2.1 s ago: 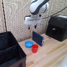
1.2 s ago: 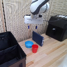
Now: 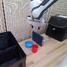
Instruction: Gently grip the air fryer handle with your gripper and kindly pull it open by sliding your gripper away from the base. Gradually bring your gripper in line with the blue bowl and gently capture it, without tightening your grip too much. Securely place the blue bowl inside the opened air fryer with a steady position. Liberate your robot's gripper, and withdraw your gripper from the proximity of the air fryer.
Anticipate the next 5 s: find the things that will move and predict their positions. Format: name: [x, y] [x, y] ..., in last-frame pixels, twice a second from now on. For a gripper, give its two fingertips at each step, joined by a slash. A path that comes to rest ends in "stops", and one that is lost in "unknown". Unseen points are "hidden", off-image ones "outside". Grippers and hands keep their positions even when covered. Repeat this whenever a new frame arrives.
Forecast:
black air fryer drawer: [56, 32] [56, 32] [56, 32] [56, 32] [56, 32] [56, 32] [56, 32] [56, 32] [56, 32] [56, 32] [55, 33]
gripper: [39, 29]/[33, 28] [40, 28]/[35, 27] [42, 29]/[38, 27] [46, 30]/[41, 28] [49, 29]/[44, 28] [51, 30]/[47, 29] [53, 31]/[49, 30] [55, 32]/[51, 30] [55, 32]/[53, 31] [55, 33]/[52, 32] [52, 34]/[50, 33]

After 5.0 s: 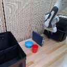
black air fryer drawer: [55, 33] [53, 34] [52, 36] [51, 36] stops
gripper: [52, 34]/[50, 33] [48, 35]/[46, 34] [46, 37]/[44, 37] [46, 38]/[43, 36] [47, 31]/[42, 29] [46, 26]/[41, 25] [43, 27]/[37, 26] [40, 28]/[34, 27] [38, 31]/[32, 31] [37, 35]/[31, 34] [37, 38]/[31, 38]

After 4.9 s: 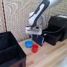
blue bowl: [29, 44] [29, 44] [29, 44] [29, 44] [29, 44] [29, 44] [29, 40] [30, 33] [31, 27] [34, 22] [39, 20]
navy blue book: [38, 39] [38, 39] [38, 39] [39, 38] [40, 38] stops
gripper: [37, 38]/[31, 37] [38, 40]/[32, 40] [38, 45]/[32, 45] [37, 46]/[31, 45] [37, 46]/[31, 46] [35, 45]/[33, 45] [33, 40]/[33, 40] [34, 32]/[34, 32] [35, 27]/[35, 27] [38, 22]/[38, 22] [43, 21]/[43, 21]

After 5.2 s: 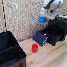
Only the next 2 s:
blue bowl: [42, 20] [47, 22] [50, 27] [50, 32] [49, 35]
gripper: [45, 21]/[45, 21] [51, 23]/[51, 23] [54, 28]/[54, 28] [54, 34]/[54, 34] [53, 36]/[52, 36]

